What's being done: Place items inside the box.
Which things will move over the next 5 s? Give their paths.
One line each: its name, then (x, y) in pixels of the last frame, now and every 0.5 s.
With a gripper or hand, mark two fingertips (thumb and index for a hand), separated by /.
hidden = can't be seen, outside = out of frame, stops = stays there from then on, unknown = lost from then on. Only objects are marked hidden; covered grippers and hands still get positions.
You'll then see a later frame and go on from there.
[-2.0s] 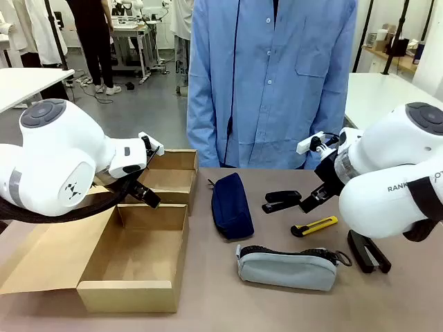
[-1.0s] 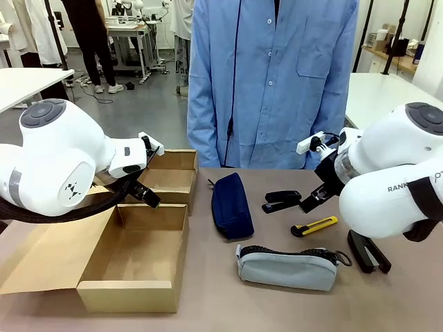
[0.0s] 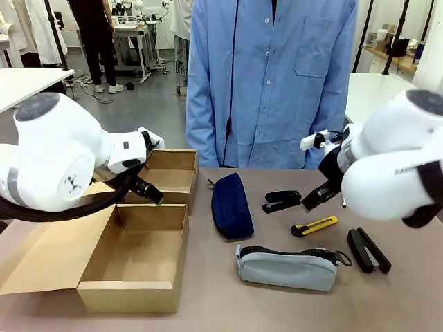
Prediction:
large black stapler: (369, 250) (369, 250) (369, 250) (369, 250) (369, 250) (369, 250) (369, 250) (361, 235) (316, 164) (245, 134) (168, 157)
hand on the left: outside outside outside outside outside outside outside (214, 175)/(208, 182) (230, 159)/(225, 166) (245, 134)/(242, 148) (174, 160)/(161, 171)
hand on the right: outside outside outside outside outside outside (353, 247)/(377, 265) (352, 241)/(372, 258) (322, 159)/(332, 177) (258, 122)/(264, 134) (274, 150)/(275, 157)
robot's left gripper: (162, 202)/(139, 188) (99, 153)/(78, 152) outside outside outside stops
robot's right gripper: (330, 195)/(305, 208) (411, 169)/(383, 166) outside outside outside outside outside outside outside outside (352, 249)/(306, 231)

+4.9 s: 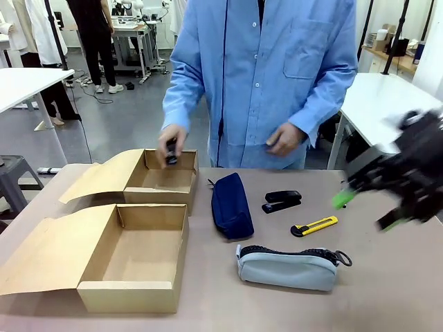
large black stapler: (171, 151) (156, 178) stops
grey pencil case: (288, 268) (288, 268) (288, 268) (288, 268) (288, 268) (288, 268) (288, 268) (288, 270) (289, 275) (292, 276) (298, 269)
hand on the left: (178, 155)/(164, 167) (161, 180)/(151, 185) (189, 131)/(186, 139) outside outside outside outside outside outside outside outside
hand on the right: (268, 144)/(269, 151) (297, 172)/(300, 181) outside outside outside outside outside outside outside (331, 188)/(339, 200) (300, 157)/(302, 175)
robot's right gripper: (375, 231)/(332, 209) (320, 280)/(274, 270) (321, 270)/(276, 259) (317, 262)/(273, 256) (304, 233)/(279, 253) (293, 241)/(304, 273) (292, 249)/(314, 281) (284, 263)/(298, 293) (288, 284)/(288, 285) (289, 283)/(290, 286) (293, 276)/(293, 278)

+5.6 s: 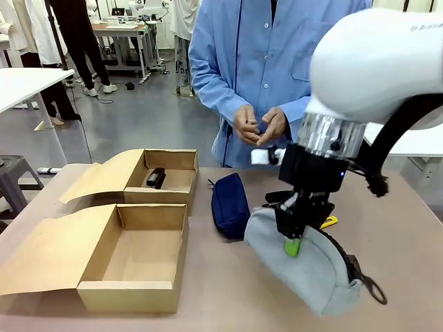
black and white marker: (256, 129) (196, 167) (174, 183) (174, 183) (174, 183) hidden hidden hidden hidden hidden hidden
grey pencil case: (305, 260) (305, 258) (281, 242) (203, 218) (129, 236) (120, 247) (125, 252) (127, 252) (129, 253) stops
hand on the left: (255, 124)/(259, 138) (203, 160)/(187, 166) (186, 163)/(160, 166) outside outside outside outside outside outside (237, 184)/(229, 193) (239, 182)/(231, 201)
hand on the right: (264, 120)/(258, 144) (278, 150)/(281, 162) outside outside outside outside outside outside outside outside outside
robot's right gripper: (293, 254)/(291, 254) (301, 243)/(298, 242) (290, 236)/(287, 235) (204, 196)/(201, 195) (126, 216)/(123, 215) (125, 225)/(123, 223) (128, 239)/(125, 238) (129, 248)/(127, 248) (139, 254)/(123, 250) (146, 255)/(120, 248) (151, 251)/(114, 240)

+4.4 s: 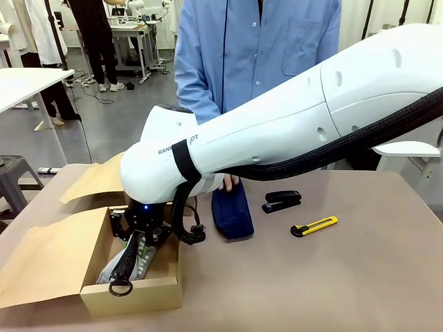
navy pencil case: (232, 207) (232, 206) (240, 174) (222, 157) (182, 165) (179, 172) stops
hand on the left: (236, 184)/(229, 191) (238, 182)/(231, 199) outside outside (176, 152)/(166, 156) (178, 155)/(170, 160) (185, 147)/(178, 151) (191, 140)/(186, 142) outside outside outside
robot's right gripper: (141, 255)/(124, 251) (149, 251)/(115, 241) (150, 251)/(112, 238) (166, 276)/(115, 258) (196, 296)/(143, 280) (291, 239)/(263, 196) (427, 208)/outside (442, 259)/outside outside outside (404, 248)/(405, 209)

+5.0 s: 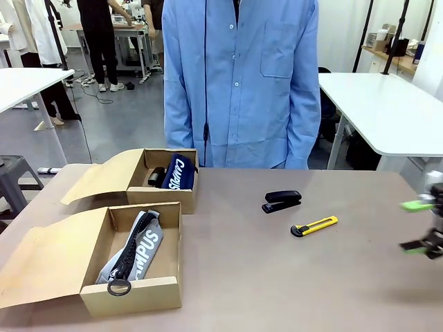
yellow utility knife: (314, 226) (314, 226) (314, 224) (314, 219) (314, 214) (269, 158) (239, 138) (167, 137) (148, 166) (147, 178) (147, 179)
hand on the left: outside outside outside outside outside (233, 145)/(232, 154) (230, 135)/(230, 143) (168, 127)/(162, 133) (152, 157)/(148, 163) (150, 169)/(147, 179) (166, 143)/(159, 152)
hand on the right: outside outside (288, 172)/(294, 186) (296, 196)/(303, 205) (303, 219)/(311, 223) (259, 156)/(262, 167) (235, 132)/(233, 147) (258, 149)/(260, 157) outside outside outside
robot's right gripper: (404, 248)/(405, 209) (370, 227)/(342, 210) (390, 209)/(357, 199) outside outside outside/(418, 208) (353, 214)/(320, 206) (313, 189)/(284, 186) (316, 194)/(286, 191) (303, 192)/(275, 186) (302, 182)/(276, 182)

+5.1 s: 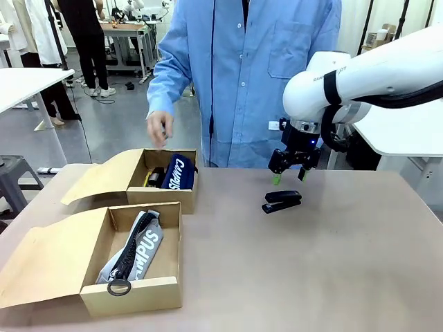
small black stapler: (282, 201) (282, 201) (282, 201) (282, 201) (282, 201) (283, 202) (284, 204) (295, 200) (316, 202) (325, 218) (330, 228)
cardboard box with hinged lid: (140, 181) (140, 181) (140, 181) (140, 181) (140, 181) (140, 181) (140, 181) (140, 181) (143, 178) (150, 171) (154, 167)
hand on the left: (170, 136)/(163, 145) (191, 152)/(182, 159) outside outside outside outside outside outside (160, 134)/(153, 140) (135, 107)/(136, 117) (120, 91)/(127, 104)
hand on the right: outside outside outside outside outside outside outside (219, 151)/(221, 159) (164, 132)/(162, 145) (132, 127)/(124, 148) (112, 124)/(102, 150)
robot's right gripper: (300, 180)/(276, 183) (298, 185)/(295, 199) (286, 188)/(304, 204) (280, 189)/(293, 207) (278, 192)/(289, 209) (283, 203)/(286, 207) (282, 202)/(286, 208) (286, 194)/(288, 199) (339, 211)/(335, 215) (356, 227)/(350, 230) (305, 220)/(298, 220)

